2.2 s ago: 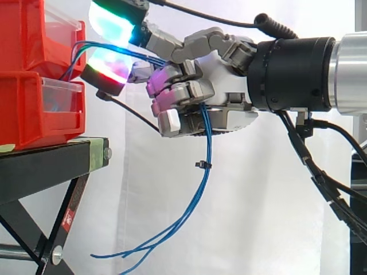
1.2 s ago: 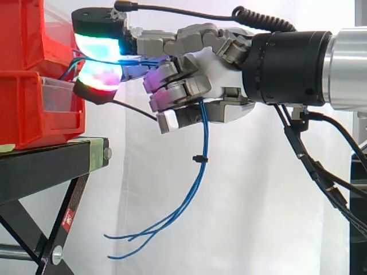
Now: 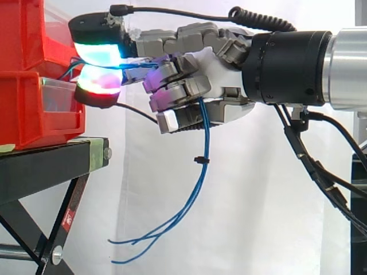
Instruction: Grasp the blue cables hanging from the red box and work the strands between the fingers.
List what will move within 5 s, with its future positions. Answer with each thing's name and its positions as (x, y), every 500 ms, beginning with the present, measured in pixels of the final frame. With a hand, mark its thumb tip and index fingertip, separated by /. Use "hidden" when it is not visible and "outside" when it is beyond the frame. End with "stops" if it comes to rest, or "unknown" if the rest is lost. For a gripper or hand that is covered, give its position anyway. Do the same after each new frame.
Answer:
five-fingered robot hand: (92, 58)/(96, 76) (92, 52)/(98, 72) (93, 47)/(100, 68) (94, 48)/(101, 69) (94, 50)/(101, 70) (95, 52)/(101, 71) (96, 58)/(97, 76) (97, 64)/(93, 81) (97, 63)/(93, 81) (96, 61)/(94, 79) (95, 59)/(95, 78)

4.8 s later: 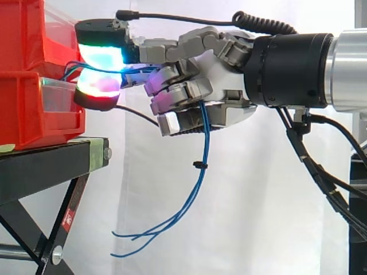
blue cable bundle: (207, 129) (209, 129) (210, 128) (209, 128) (206, 129) (205, 129) (205, 129) (203, 128) (202, 127) (201, 126) (199, 124)
five-fingered robot hand: (95, 60)/(95, 78) (94, 58)/(94, 77) (94, 43)/(104, 65) (93, 37)/(109, 60) (92, 50)/(100, 70) (91, 55)/(98, 71) (90, 71)/(87, 73) (90, 73)/(86, 70) (90, 62)/(86, 64) (90, 42)/(87, 55) (90, 22)/(87, 47)

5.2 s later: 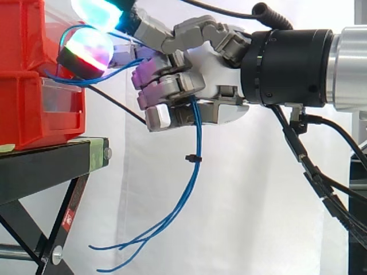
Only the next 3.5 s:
blue cable bundle: (199, 124) (204, 125) (205, 125) (204, 124) (203, 123) (209, 131) (218, 141) (227, 152)
five-fingered robot hand: (89, 14)/(87, 44) (92, 28)/(91, 54) (91, 36)/(92, 60) (89, 40)/(91, 63) (86, 45)/(89, 66) (92, 64)/(95, 83) (99, 86)/(104, 104) (106, 108)/(112, 124)

